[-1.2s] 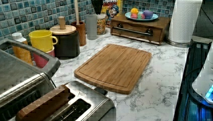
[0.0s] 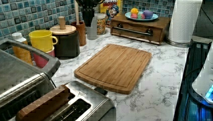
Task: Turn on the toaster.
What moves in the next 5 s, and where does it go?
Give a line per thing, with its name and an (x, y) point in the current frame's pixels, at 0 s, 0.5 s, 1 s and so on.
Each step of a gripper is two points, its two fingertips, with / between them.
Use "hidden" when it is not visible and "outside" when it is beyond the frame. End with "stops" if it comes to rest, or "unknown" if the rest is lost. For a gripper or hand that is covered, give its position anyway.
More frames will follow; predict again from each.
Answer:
brown toast slice: (45, 105) (45, 105) (45, 105) (45, 105) (45, 105) (45, 105) (45, 105) (45, 106) (46, 109) (47, 113) (49, 117)
black robot gripper: (88, 27)/(89, 26) (86, 38)/(87, 37) (91, 51)/(92, 50) (103, 66)/(105, 64) (107, 72)/(108, 70) (104, 74)/(105, 73) (101, 76)/(102, 75) (103, 86)/(104, 84) (105, 97)/(107, 95) (103, 102)/(104, 100) (100, 108)/(102, 106)

